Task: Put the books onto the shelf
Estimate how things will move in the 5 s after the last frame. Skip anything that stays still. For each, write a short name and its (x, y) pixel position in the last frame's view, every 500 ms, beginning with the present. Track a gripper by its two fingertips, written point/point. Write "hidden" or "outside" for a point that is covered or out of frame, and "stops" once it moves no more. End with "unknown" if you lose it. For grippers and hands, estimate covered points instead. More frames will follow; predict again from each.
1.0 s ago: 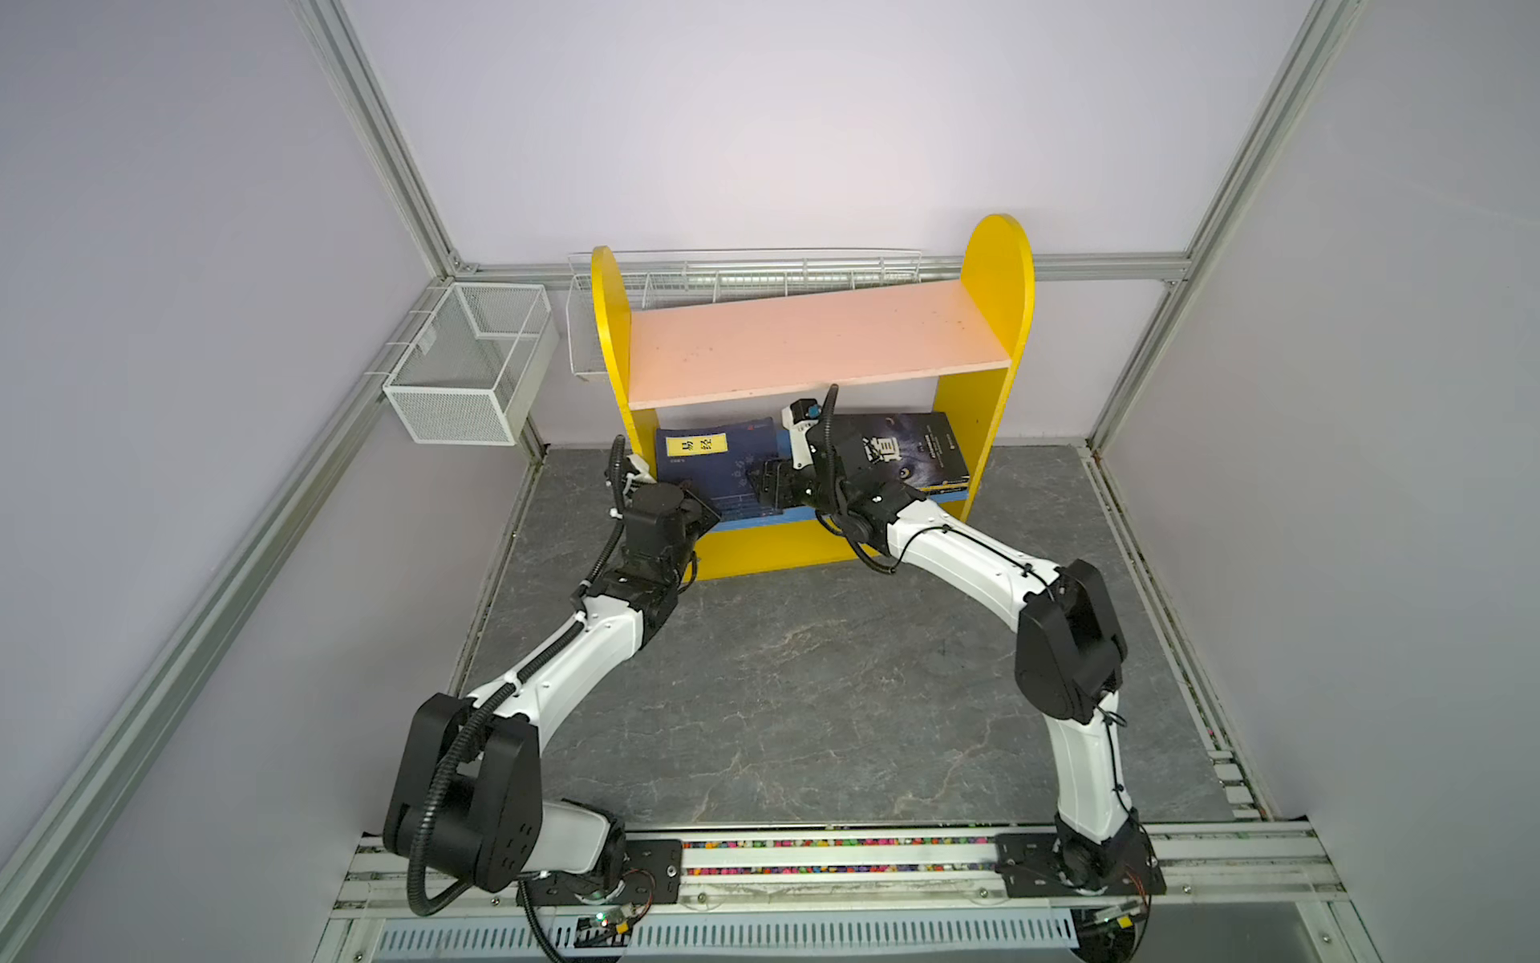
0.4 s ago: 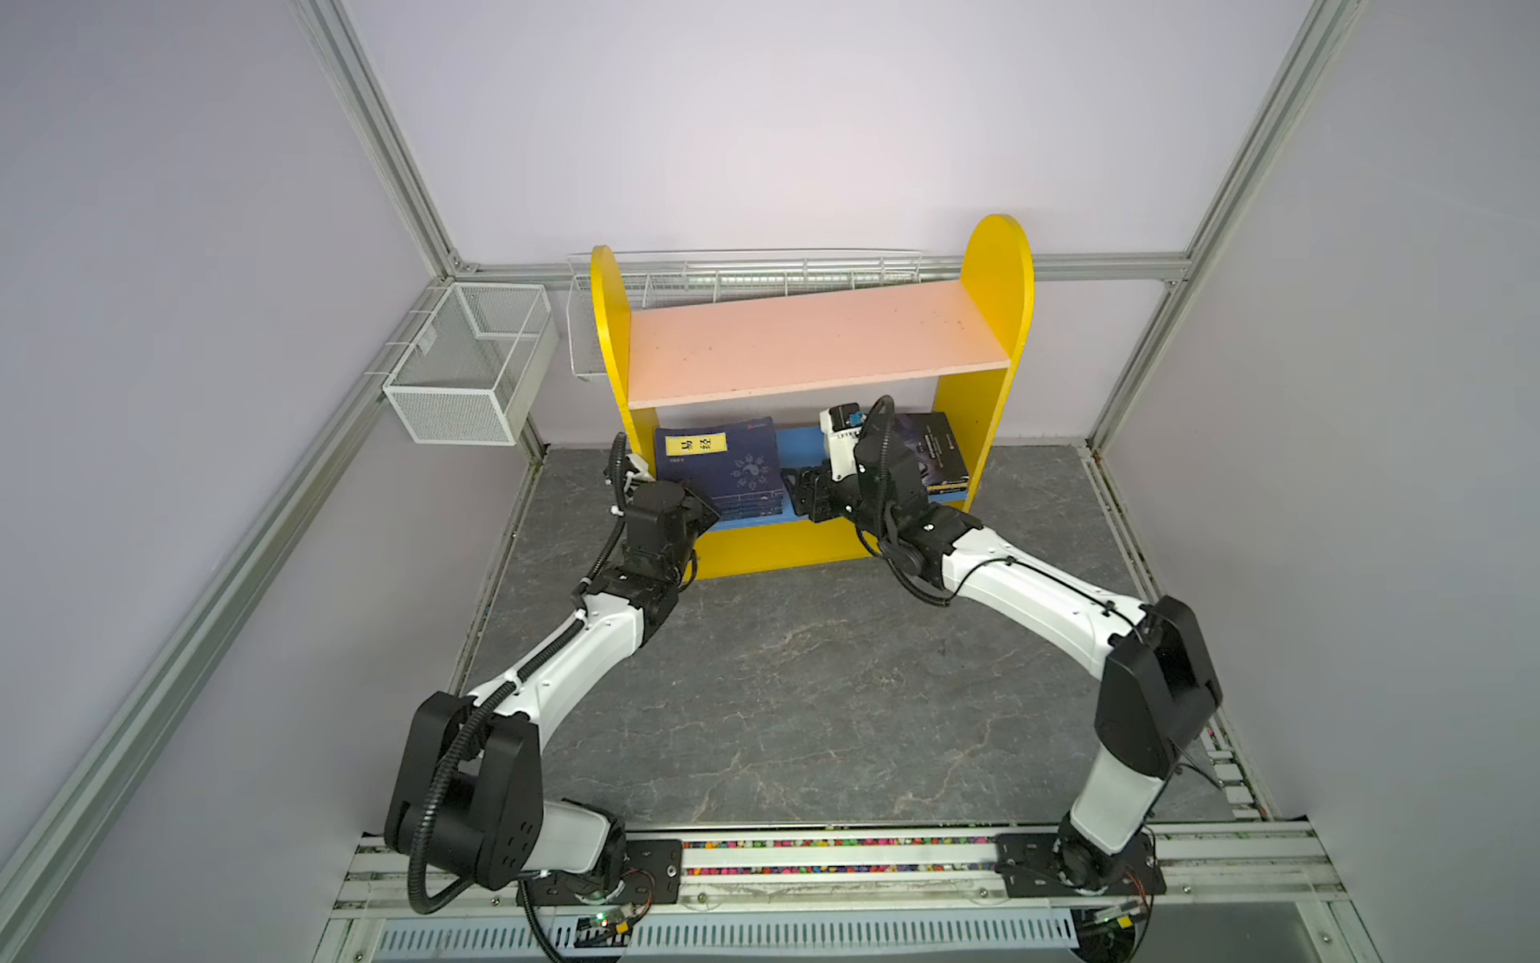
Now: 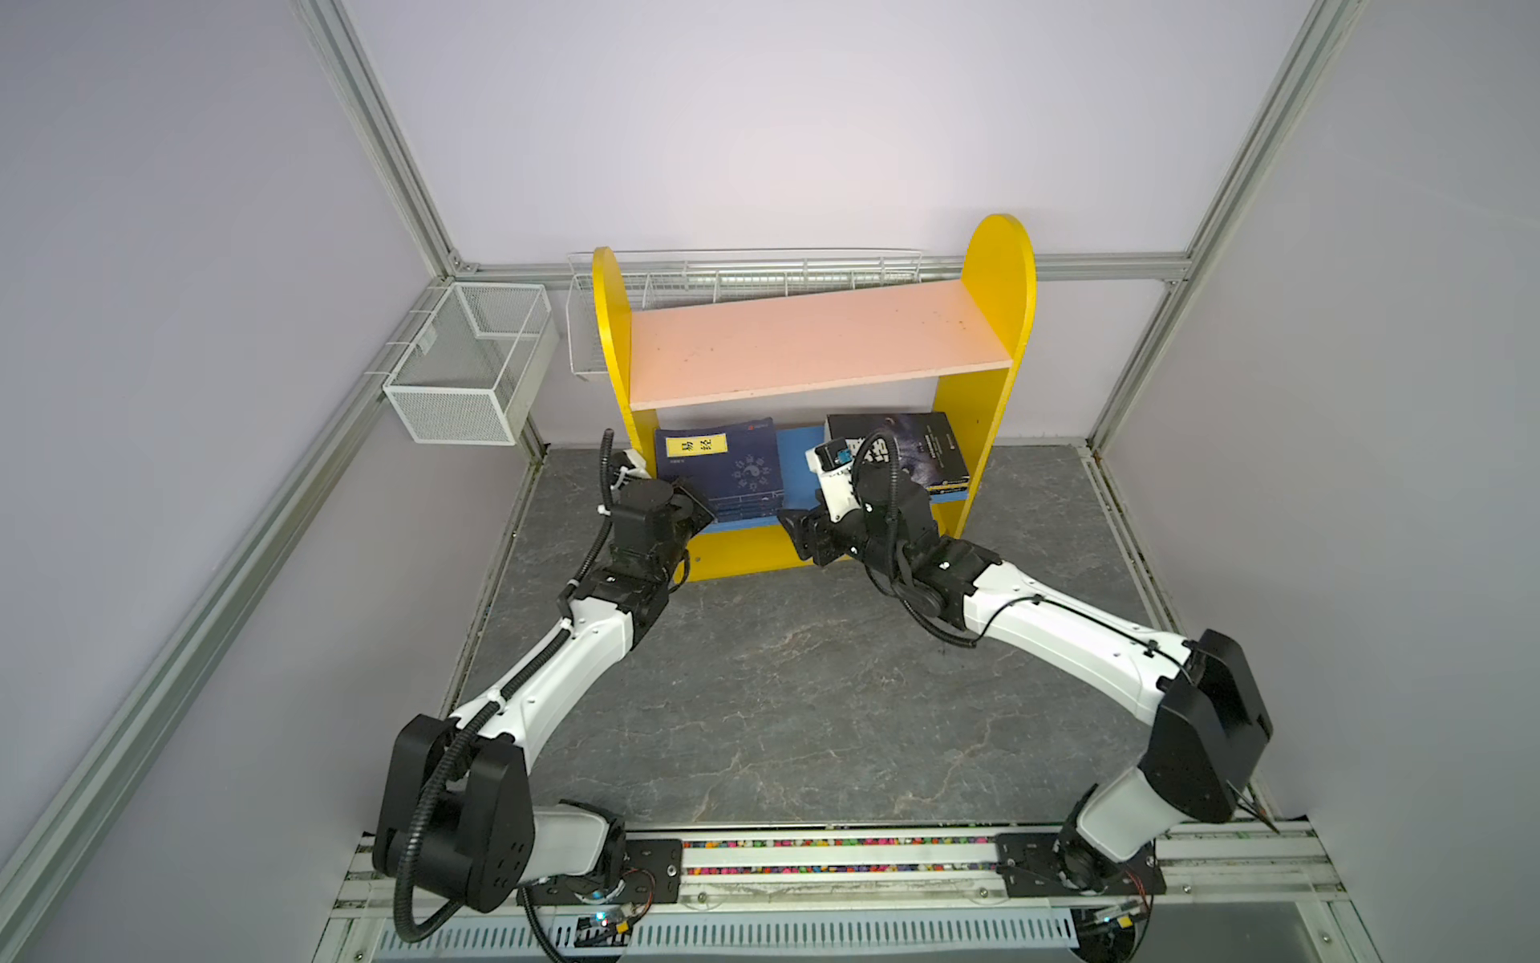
robot's left gripper: (693, 484)/(695, 482) (652, 509)/(655, 507) (621, 607)/(623, 604) stops
robot's right gripper: (779, 513)/(815, 494) (752, 535)/(757, 532) (727, 527)/(731, 526) (717, 522)/(721, 520) (713, 511)/(717, 509) (722, 521)/(725, 519) (723, 491)/(728, 489) (732, 498)/(736, 496) (794, 460)/(800, 459) (787, 469)/(793, 468) (780, 472)/(787, 470)

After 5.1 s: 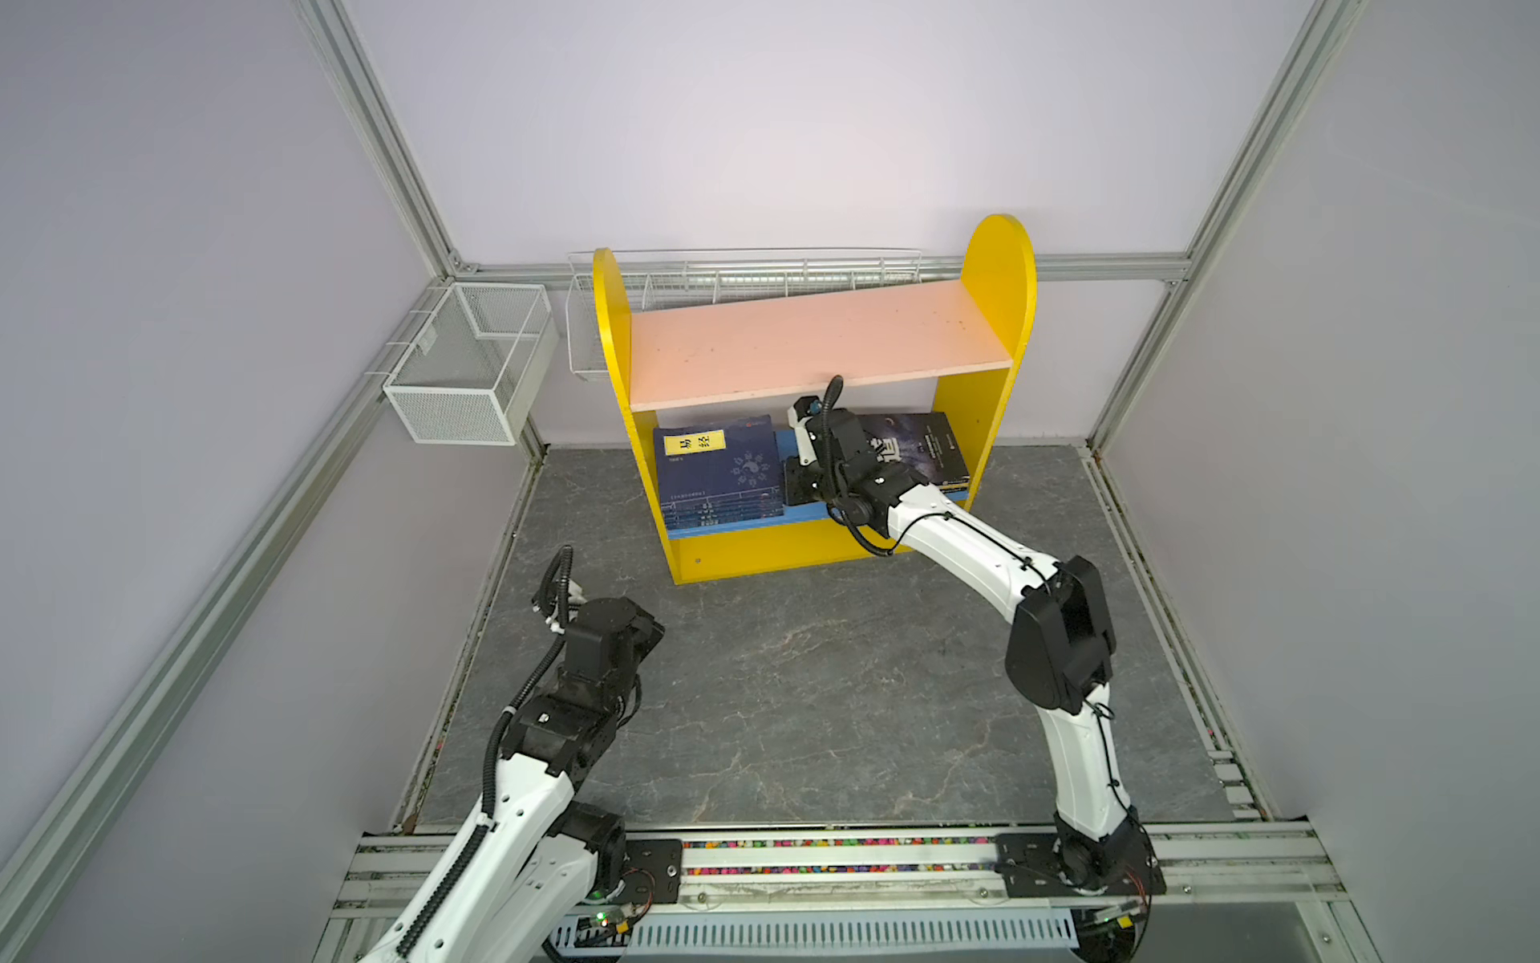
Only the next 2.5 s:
robot's left gripper: (633, 609)/(635, 606) (633, 609)/(635, 606) (632, 611)/(635, 609) (529, 625)/(588, 582) (555, 598)/(615, 572) (577, 569)/(640, 555)
robot's right gripper: (780, 472)/(786, 471) (782, 471)/(794, 469) (846, 483)/(863, 480) (1028, 576)/(1069, 581) (1014, 578)/(1069, 581) (1006, 572)/(1057, 573)

